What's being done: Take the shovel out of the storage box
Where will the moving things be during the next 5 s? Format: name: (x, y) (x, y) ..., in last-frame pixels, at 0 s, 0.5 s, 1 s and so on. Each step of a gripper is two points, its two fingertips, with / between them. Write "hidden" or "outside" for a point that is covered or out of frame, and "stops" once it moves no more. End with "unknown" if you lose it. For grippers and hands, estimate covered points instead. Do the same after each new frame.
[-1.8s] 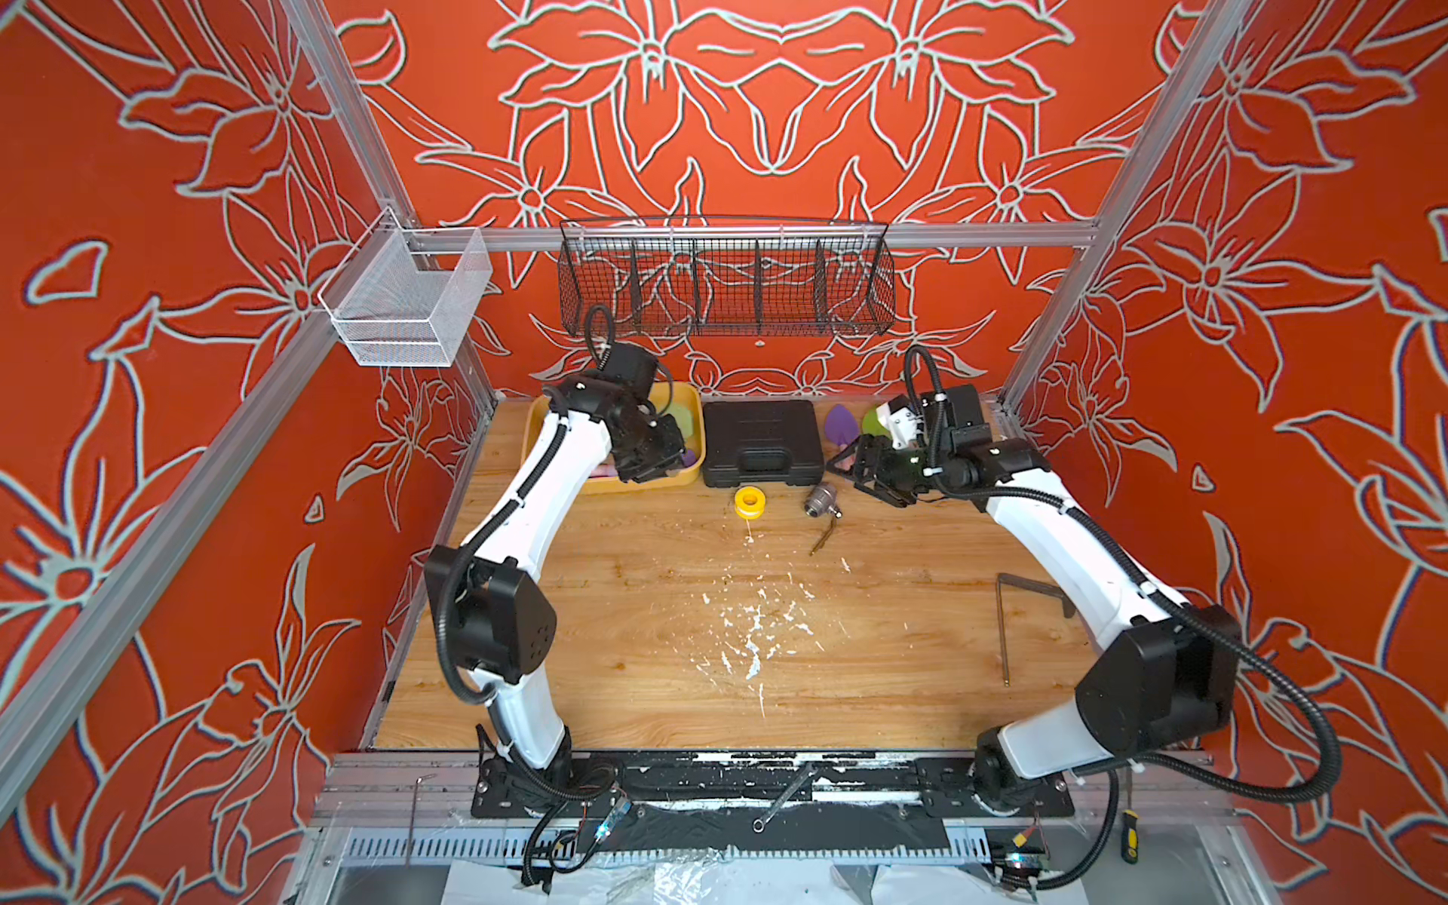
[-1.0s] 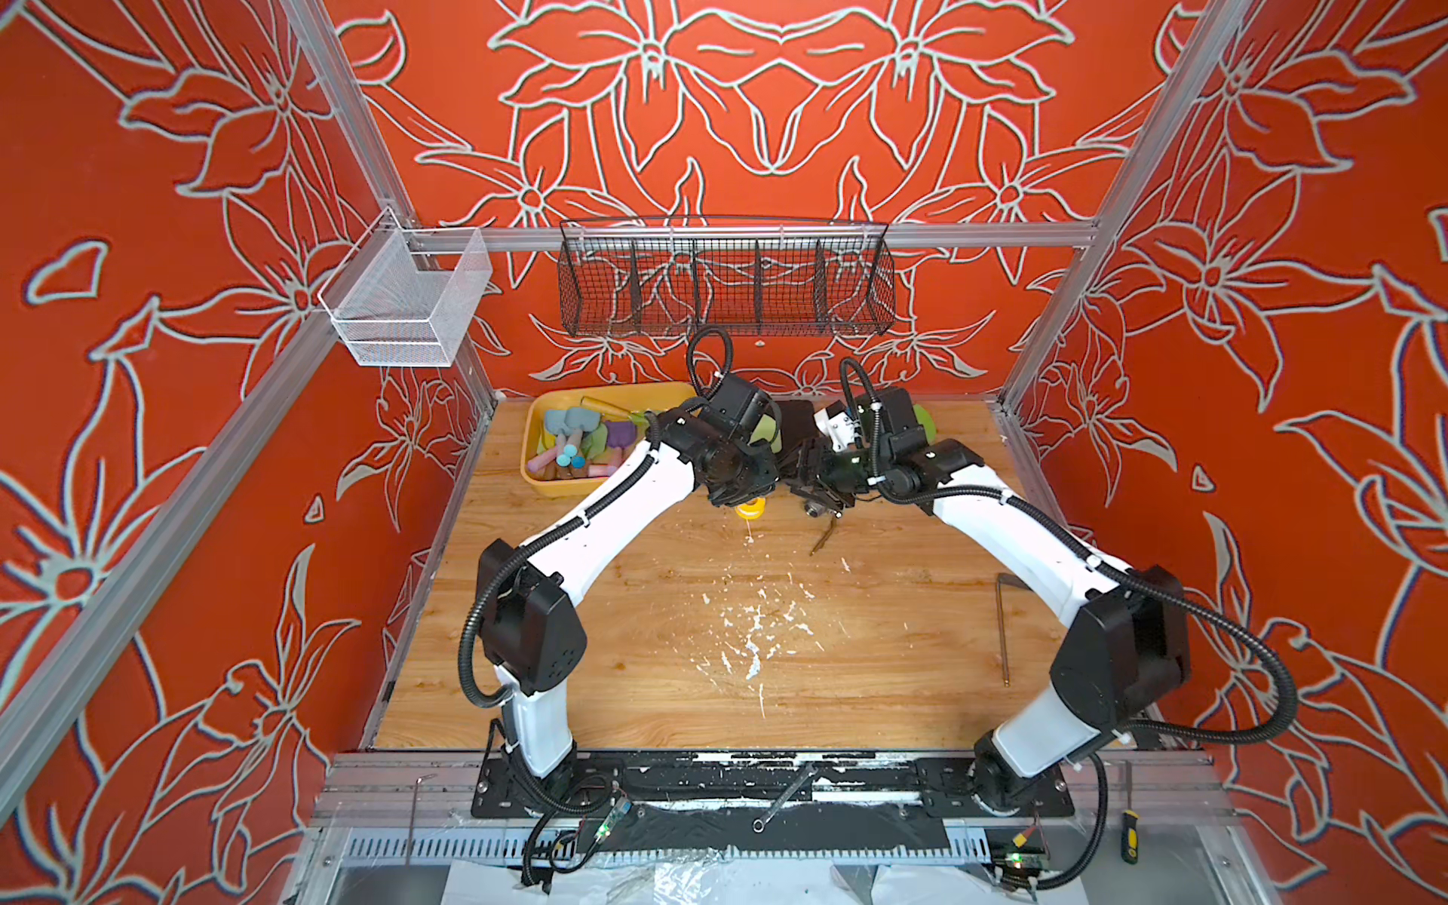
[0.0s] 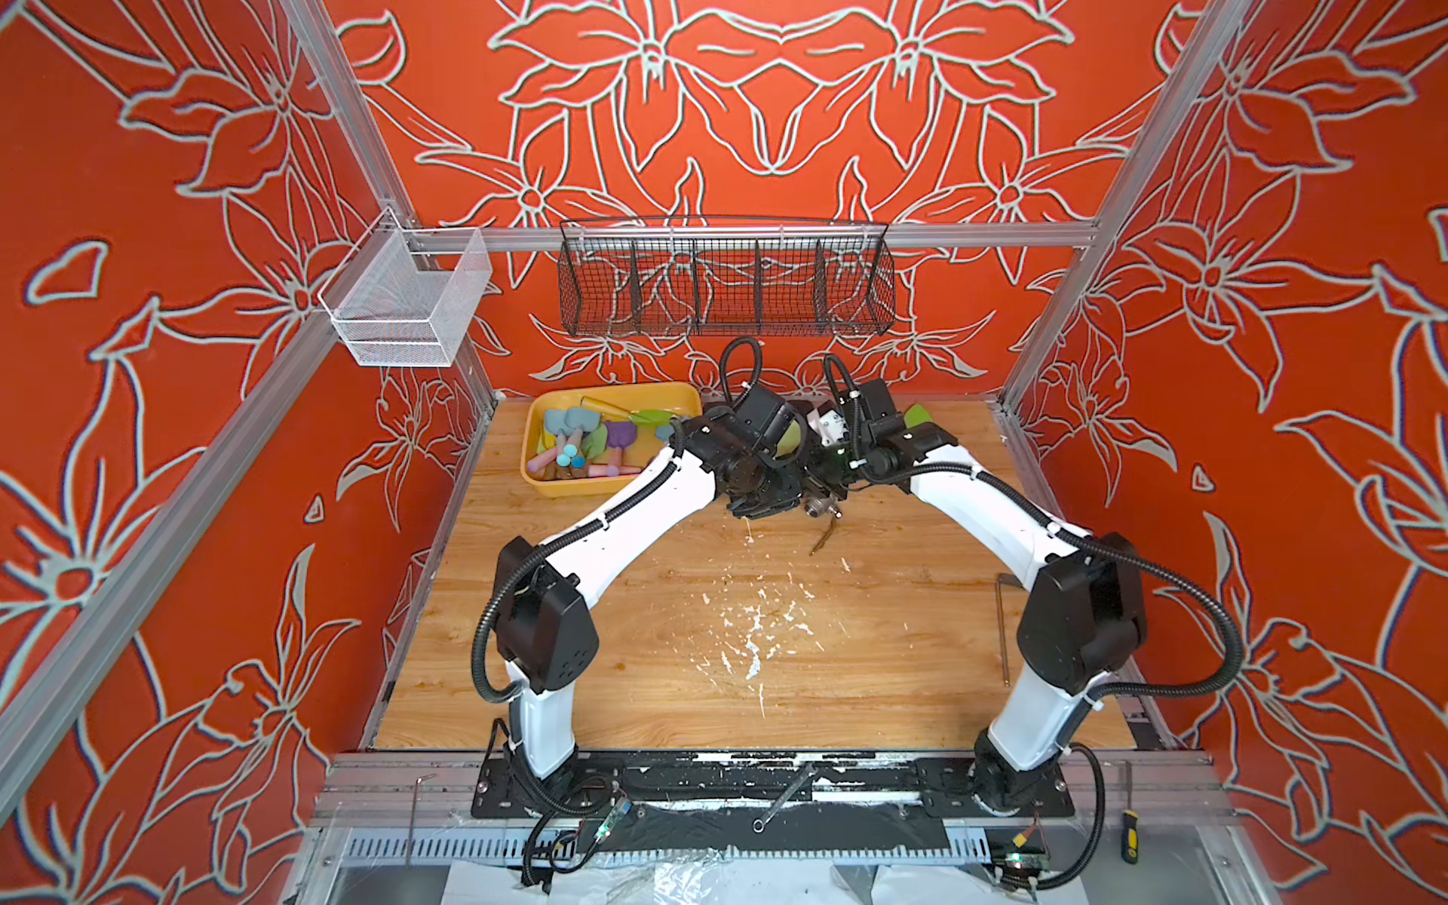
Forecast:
pale green shovel with wooden handle: (790, 455) (796, 462) (796, 482) (799, 486) (799, 489) (797, 490) (795, 490) (828, 487) (940, 460) (945, 450) (951, 440)
left gripper: (799, 480)/(790, 489) (799, 477)/(792, 486) (771, 452)/(767, 464) (783, 457)/(776, 466) (783, 463)/(776, 470) (781, 466)/(774, 473) (777, 465)/(769, 474) (776, 452)/(762, 473) (748, 424)/(742, 451) (733, 437)/(730, 465) (718, 451)/(718, 479)
right gripper: (792, 468)/(803, 491) (799, 475)/(810, 495) (787, 495)/(808, 509) (790, 505)/(810, 516) (791, 510)/(810, 522) (792, 518)/(810, 528) (793, 528)/(810, 534) (826, 525)/(837, 530) (936, 497)/(947, 502) (943, 482)/(953, 486) (949, 467)/(959, 471)

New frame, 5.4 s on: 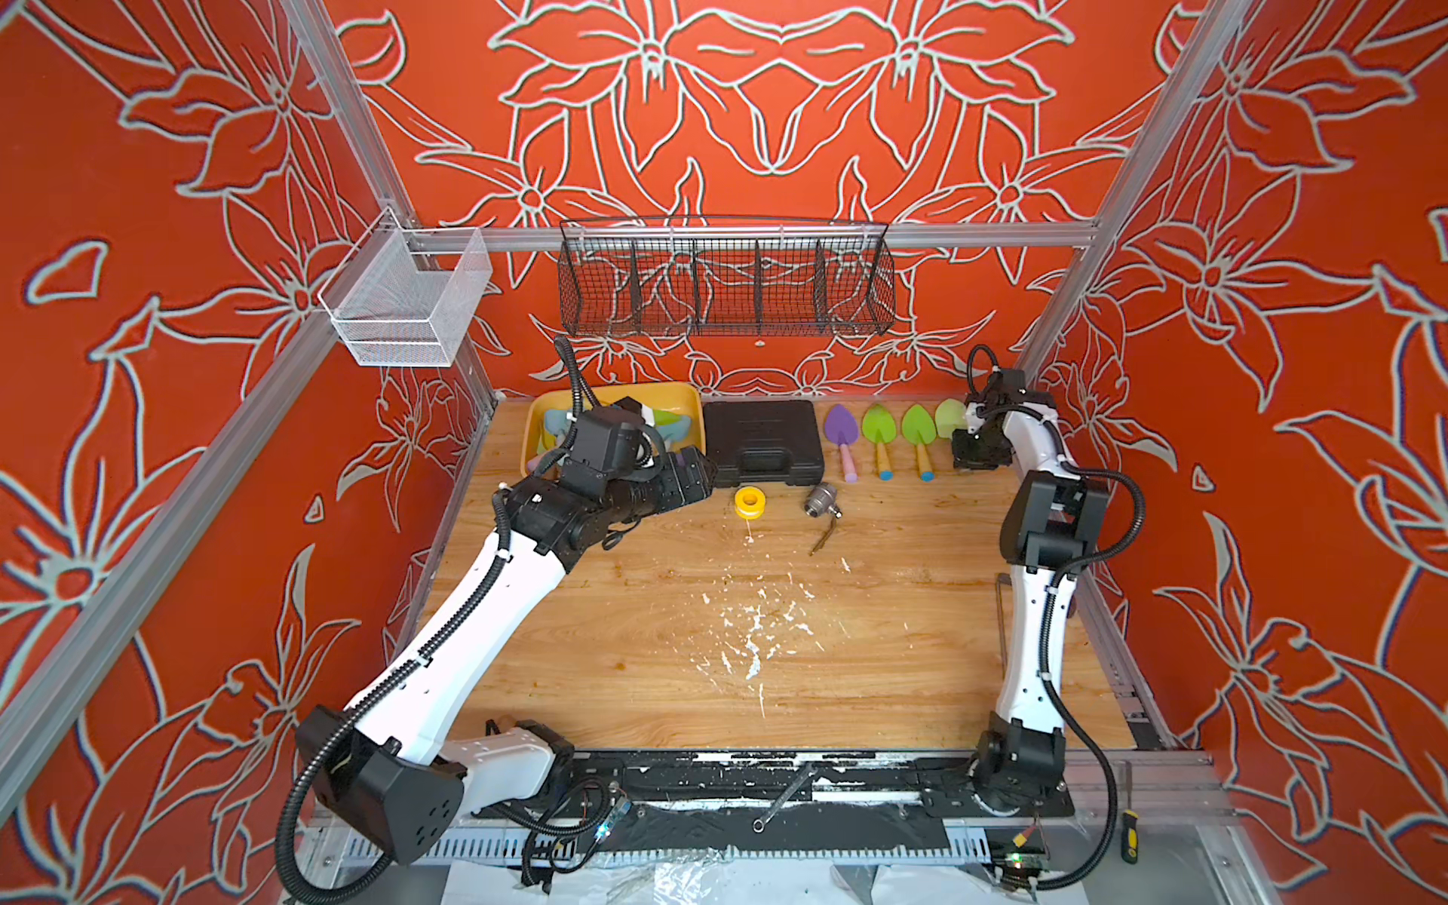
left gripper: (706, 462)/(708, 491) (706, 462)/(708, 491) (699, 459)/(704, 489) (677, 432)/(670, 462) (661, 438)/(650, 460) (645, 444)/(631, 459) (629, 450)/(611, 457) (626, 452)/(612, 457) (629, 461)/(618, 465) (657, 478)/(646, 483) (711, 491)/(699, 496)
right gripper: (955, 455)/(964, 459) (950, 455)/(966, 462) (950, 434)/(964, 446) (930, 421)/(939, 437) (900, 440)/(912, 456) (870, 460)/(885, 474) (839, 480)/(858, 493) (844, 480)/(860, 493) (845, 480)/(861, 493) (838, 480)/(853, 494) (824, 480)/(838, 496)

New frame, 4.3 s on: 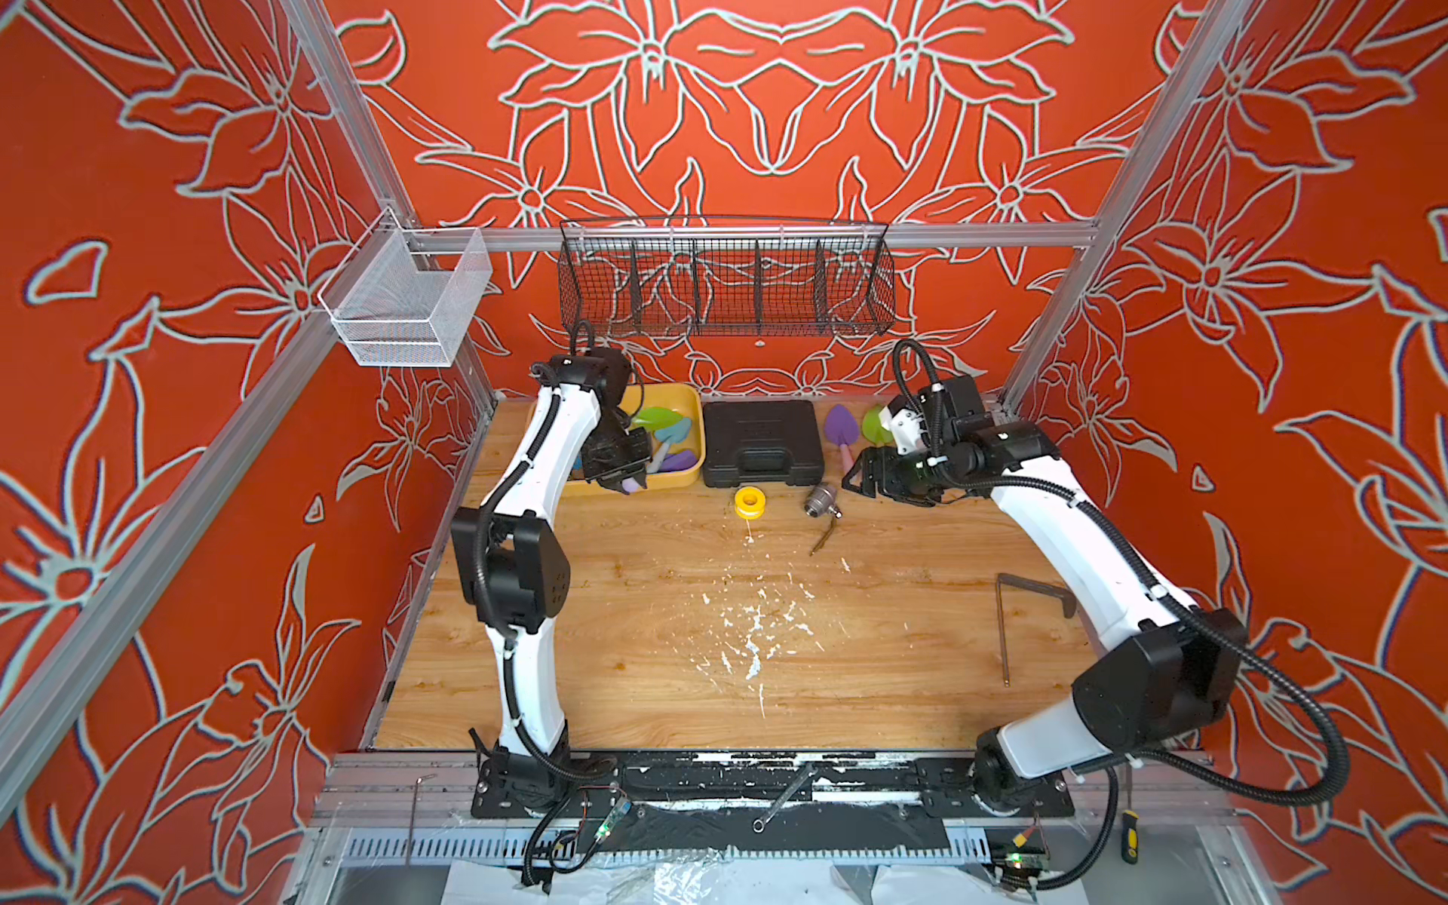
purple square shovel with pink handle: (627, 471) hidden hidden hidden hidden (794, 505) (792, 506) stops
left gripper: (636, 473)/(625, 477) (689, 486)/(678, 491) (743, 499)/(732, 505) (796, 511)/(785, 518) (791, 496)/(781, 504) (786, 480)/(777, 489) (781, 480)/(772, 489) (776, 483)/(768, 492) (770, 486)/(763, 495) (763, 483)/(756, 493) (759, 481)/(752, 494)
right gripper: (844, 480)/(860, 493) (830, 480)/(844, 495) (815, 480)/(828, 498) (801, 480)/(812, 500) (795, 497)/(811, 512) (789, 515)/(810, 525) (787, 521)/(809, 530) (786, 524)/(809, 534) (785, 527)/(808, 538) (783, 535)/(805, 542) (784, 545)/(803, 548)

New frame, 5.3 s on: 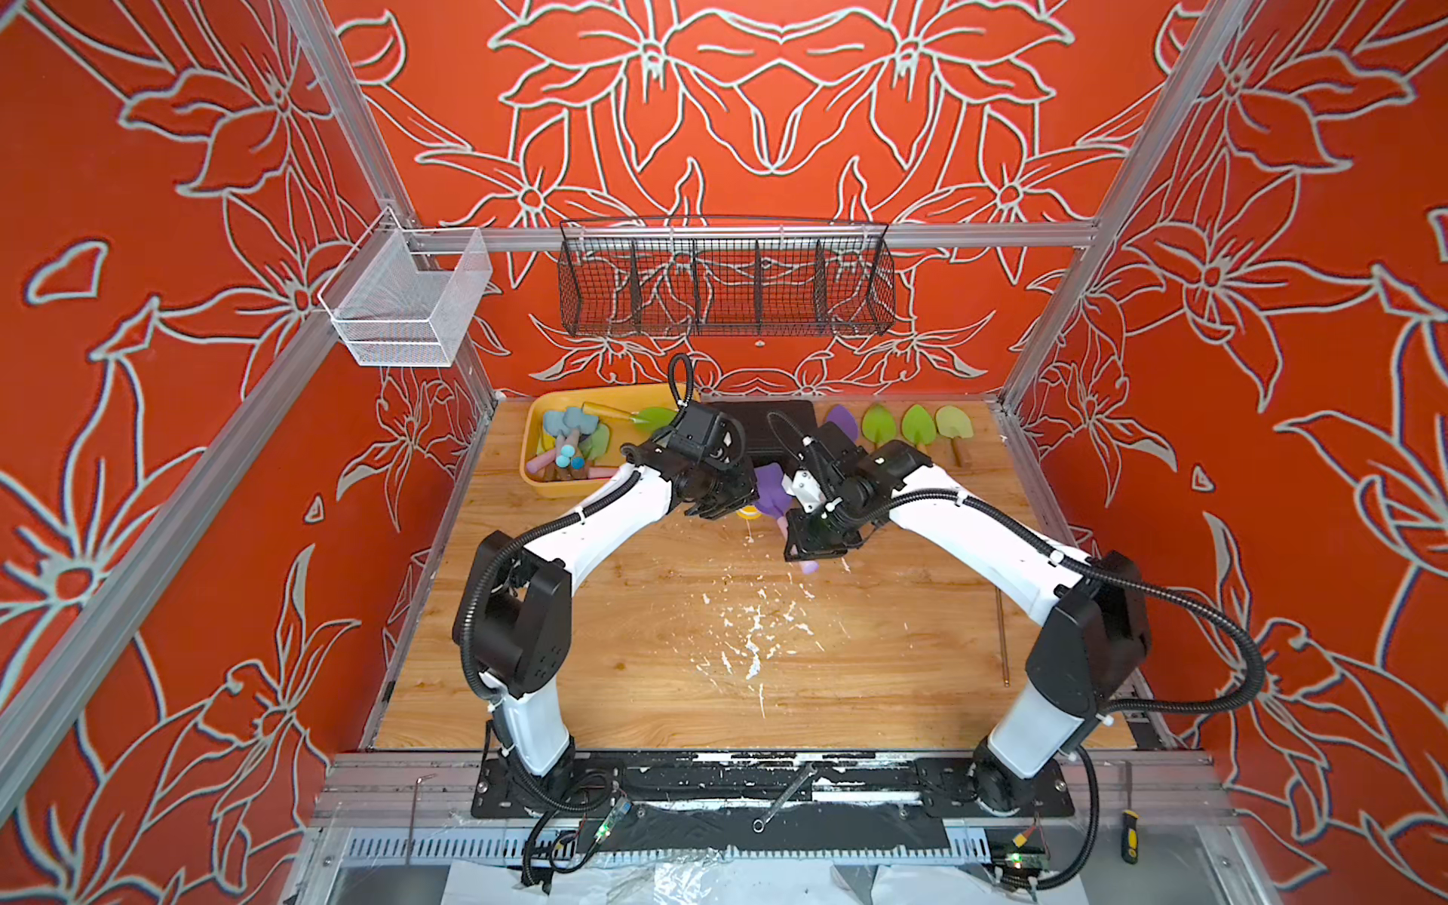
purple square shovel with pink handle: (783, 509) (873, 500) (927, 505) (980, 510) (993, 513) (1001, 508) (1004, 507) (1004, 507) (1004, 507) (1004, 507) hidden
left gripper: (760, 484)/(753, 498) (753, 457)/(742, 484) (728, 457)/(723, 485) (702, 457)/(703, 486) (695, 454)/(698, 485) (698, 451)/(701, 481) (701, 452)/(703, 481) (703, 458)/(705, 487) (694, 445)/(693, 474) (664, 425)/(653, 450) (616, 428)/(596, 445)
right gripper: (790, 552)/(803, 552) (885, 543)/(898, 543) (936, 542)/(950, 541) (988, 541)/(1001, 539) (999, 542)/(1013, 540) (1008, 539)/(1021, 535) (1009, 538)/(1023, 534) (1005, 538)/(1026, 534) (985, 503)/(1004, 508) (930, 472)/(941, 492) (862, 485)/(878, 506)

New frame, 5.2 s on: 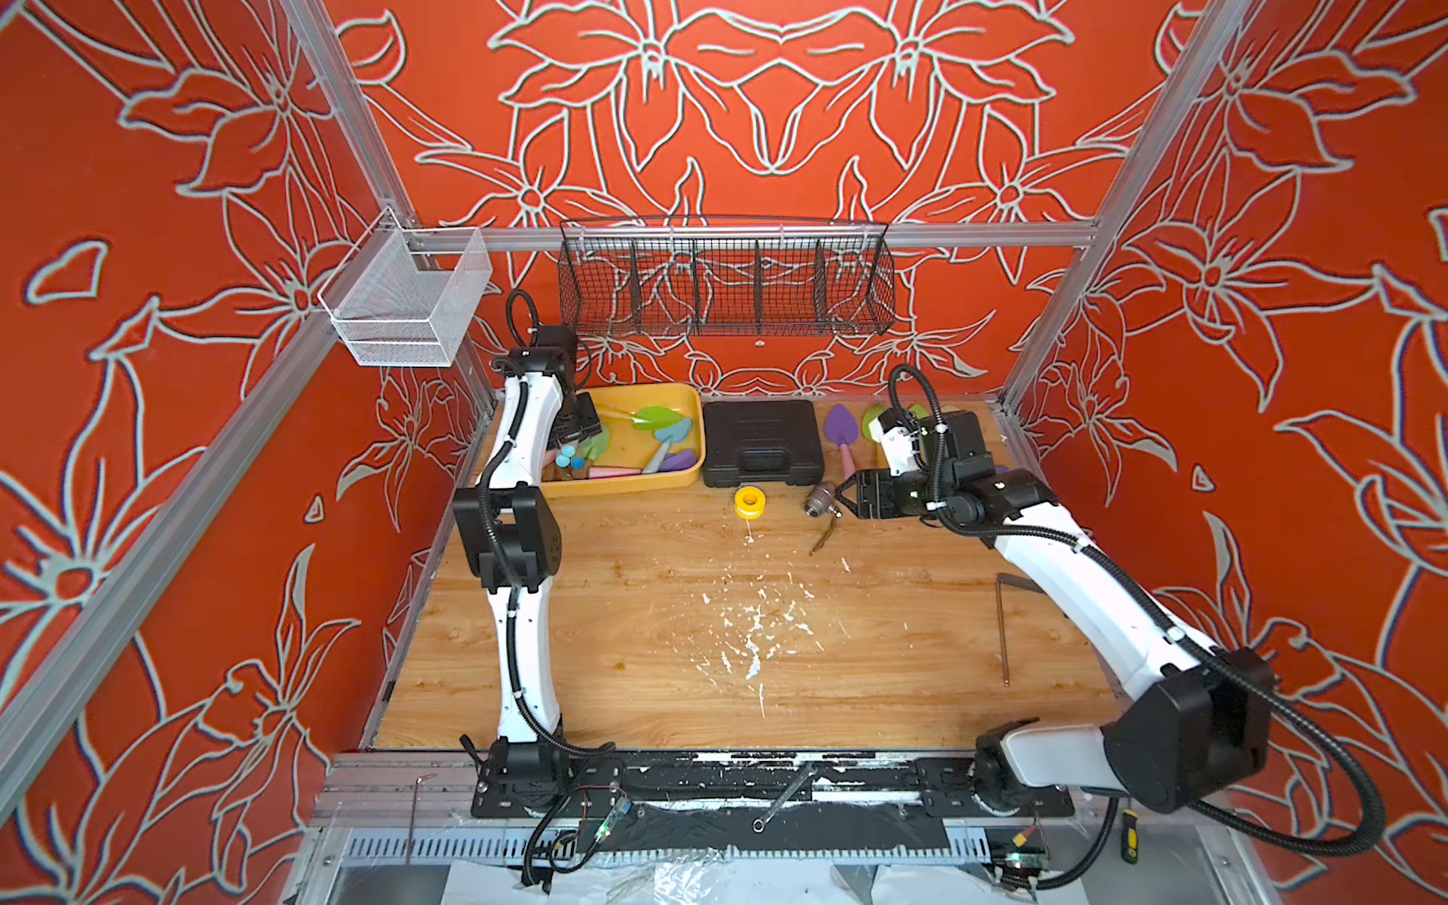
light blue shovel: (577, 432) (577, 432) (577, 432) (578, 440) (584, 456) (595, 482) (612, 488) (630, 495) (639, 494) (644, 491) (752, 491)
left gripper: (597, 430)/(572, 443) (590, 436)/(568, 446) (585, 440)/(571, 446) (582, 444)/(571, 450) (587, 457)/(576, 464) (600, 484)/(590, 493) (614, 492)/(606, 501) (630, 502)/(622, 511) (641, 510)/(632, 519) (648, 520)/(637, 531) (679, 502)/(672, 522)
right gripper: (835, 491)/(853, 511) (827, 497)/(845, 517) (828, 500)/(846, 522) (828, 503)/(846, 525) (826, 503)/(844, 525) (821, 498)/(839, 518) (762, 498)/(782, 514) (665, 498)/(687, 520) (637, 501)/(652, 526) (641, 510)/(653, 527) (752, 522)/(764, 532)

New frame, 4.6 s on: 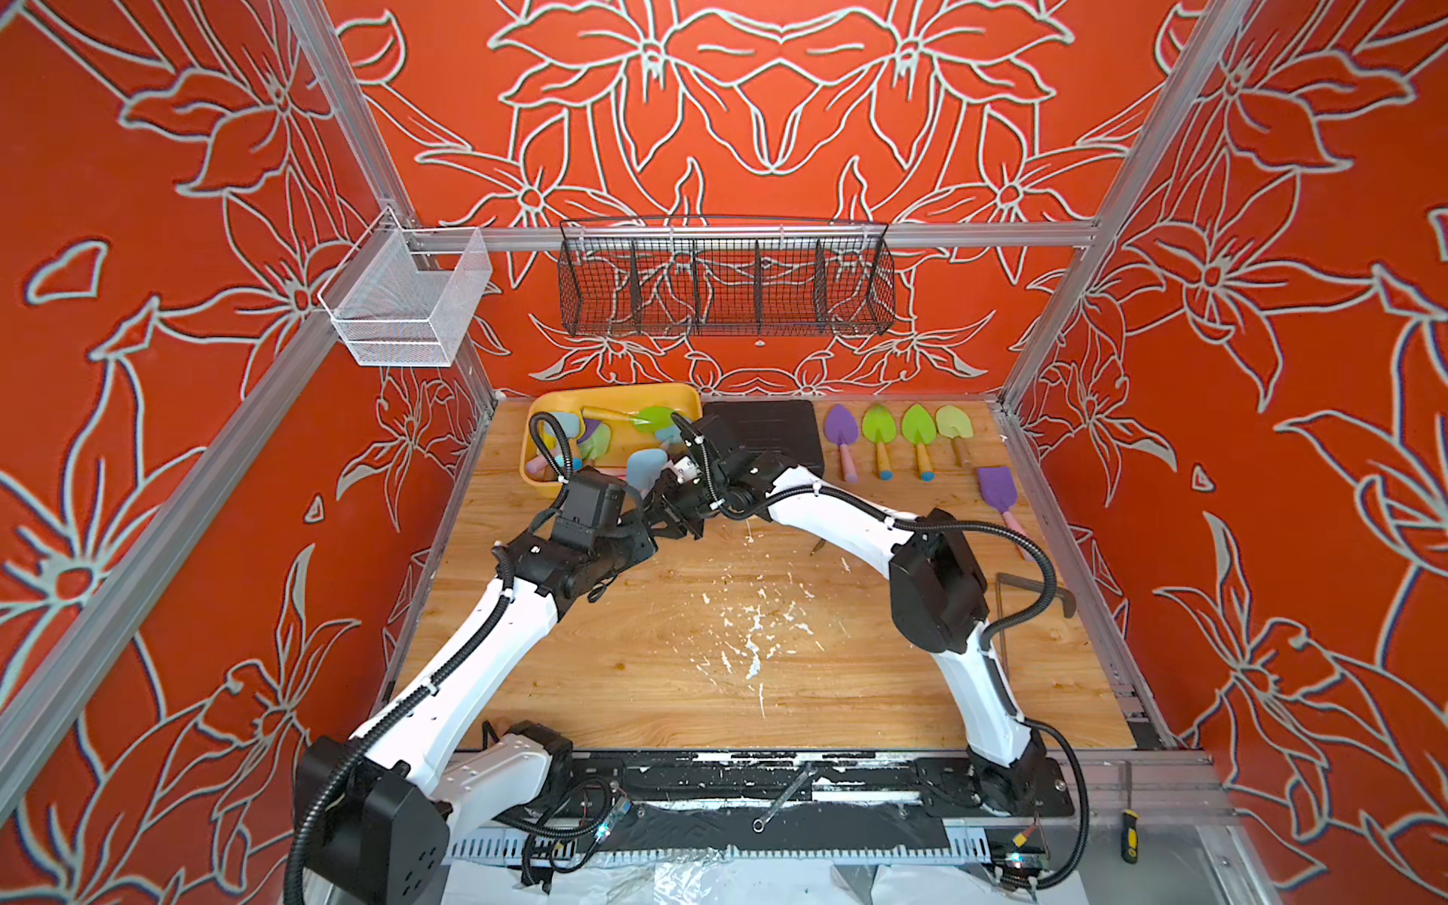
light blue shovel: (645, 491) (779, 491) (884, 499) (934, 518) (952, 529) (959, 522) stops
left gripper: (649, 523)/(638, 534) (686, 497)/(680, 518) (718, 480)/(716, 509) (735, 477)/(733, 509) (735, 477)/(733, 509) (737, 477)/(734, 509) (731, 471)/(728, 503) (699, 442)/(691, 470) (679, 437)/(656, 446) (676, 449)/(653, 456) (674, 457)/(652, 462)
right gripper: (642, 511)/(654, 527) (780, 524)/(791, 533) (886, 538)/(897, 542) (935, 552)/(946, 556) (955, 559)/(966, 563) (957, 551)/(972, 556) (954, 538)/(971, 544) (925, 505)/(942, 516) (876, 498)/(894, 516) (852, 501)/(871, 522) (837, 502)/(858, 525)

